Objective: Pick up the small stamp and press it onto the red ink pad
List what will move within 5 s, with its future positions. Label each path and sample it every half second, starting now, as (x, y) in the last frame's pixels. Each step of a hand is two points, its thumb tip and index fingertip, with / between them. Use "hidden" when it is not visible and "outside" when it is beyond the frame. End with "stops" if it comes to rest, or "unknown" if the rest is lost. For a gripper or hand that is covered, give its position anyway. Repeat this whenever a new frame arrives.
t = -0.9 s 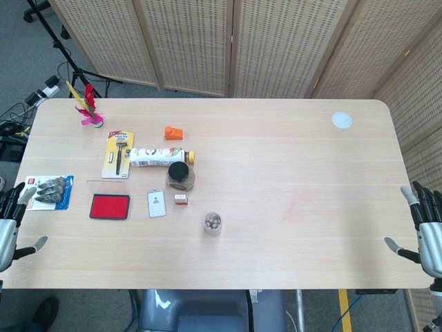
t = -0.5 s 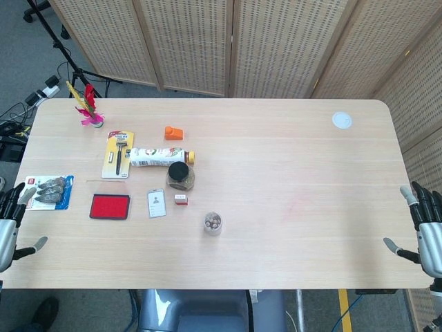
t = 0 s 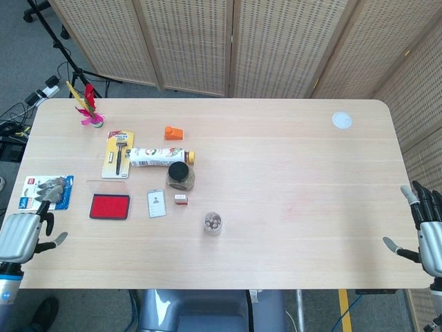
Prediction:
small white and red stamp: (181, 200) (181, 200) (181, 200) (181, 200) (181, 200) (181, 200) (183, 199) (162, 198) (110, 200) (91, 203) (98, 202)
left robot hand: (66, 233)/(59, 187) (117, 219)/(119, 186) (157, 208)/(164, 186) (174, 204)/(179, 190) (178, 202)/(182, 192) (180, 201)/(183, 193) (179, 200)/(183, 193) (158, 200)/(162, 193) (107, 202)/(111, 195) (88, 205)/(91, 198) (94, 204)/(97, 198)
right robot hand: (384, 238)/(403, 185) (388, 235)/(409, 183) (390, 233)/(412, 181) (390, 232)/(412, 181) (389, 233)/(411, 181) (389, 233)/(410, 181) (389, 233)/(411, 181) (387, 234)/(408, 182) (383, 235)/(402, 184) stops

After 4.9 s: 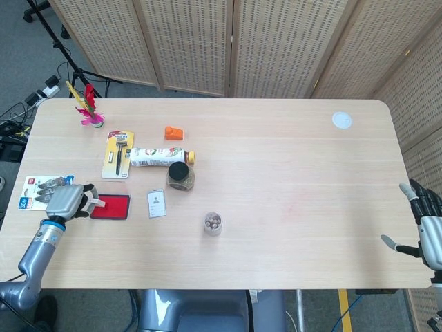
small white and red stamp: (97, 202) (100, 203) (101, 203) (101, 204) (101, 204) (102, 201) (123, 212) (137, 218) (139, 220) stops
left robot hand: (94, 204)/(97, 198) (97, 205)/(99, 199) (98, 205)/(101, 199) (98, 206)/(102, 200) (98, 206)/(102, 200) (98, 203)/(102, 196) (119, 214)/(123, 207) (131, 219)/(135, 211) (134, 222)/(137, 215) stops
right robot hand: (381, 236)/(401, 184) (382, 235)/(401, 184) (382, 235)/(402, 183) (382, 235)/(402, 183) (383, 234)/(403, 183) (383, 234)/(403, 183) (383, 234)/(405, 183) (385, 234)/(406, 182) stops

